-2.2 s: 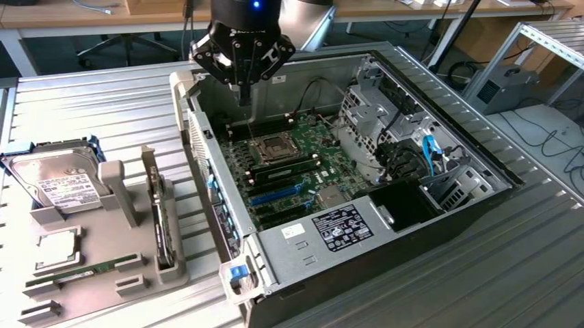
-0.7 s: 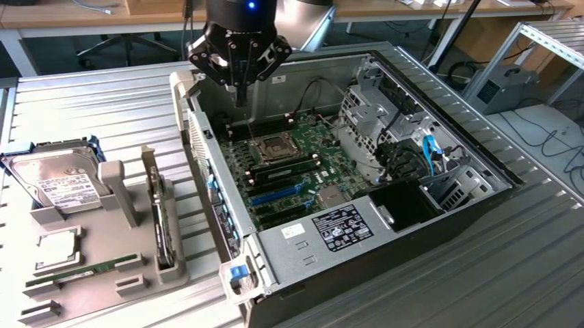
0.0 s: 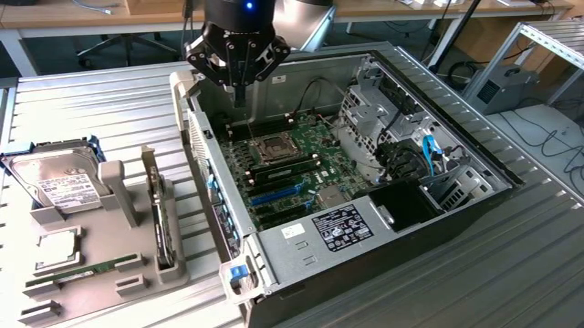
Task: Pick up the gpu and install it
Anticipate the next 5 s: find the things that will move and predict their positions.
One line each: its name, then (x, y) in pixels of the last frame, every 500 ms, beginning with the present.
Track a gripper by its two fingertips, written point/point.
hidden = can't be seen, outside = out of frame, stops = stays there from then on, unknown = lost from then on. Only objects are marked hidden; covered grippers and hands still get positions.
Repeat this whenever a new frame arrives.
gripper: (239, 103)/(239, 103) (238, 103)/(238, 103) (238, 103)/(237, 103) (237, 104)/(237, 104) (236, 104)/(236, 104) (234, 104)/(233, 105) (233, 105)/(232, 105) (231, 105)/(231, 105) stops

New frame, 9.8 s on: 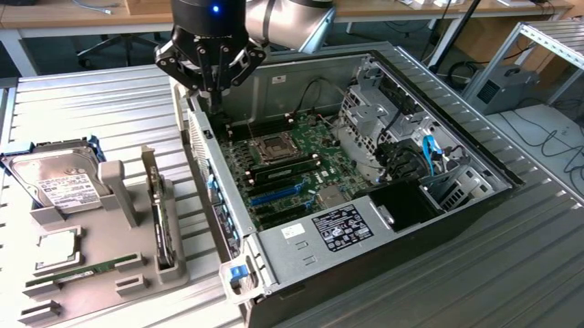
gripper: (217, 108)/(216, 108) (216, 108)/(215, 108) (215, 108)/(214, 108) (213, 109)/(213, 109) (212, 109)/(212, 109) (212, 109)/(211, 109) (211, 109)/(210, 109) (209, 109)/(209, 109) (208, 110)/(207, 110) (204, 110)/(204, 110) (202, 111)/(202, 111)

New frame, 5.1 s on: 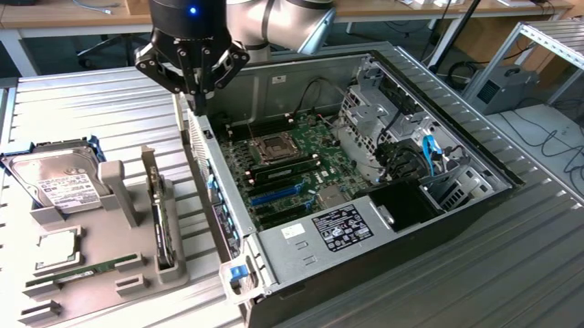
gripper: (202, 111)/(201, 111) (200, 111)/(200, 111) (199, 112)/(198, 112) (198, 112)/(197, 112) (196, 112)/(196, 112) (195, 113)/(195, 113) (194, 113)/(194, 113) (194, 114)/(193, 114) stops

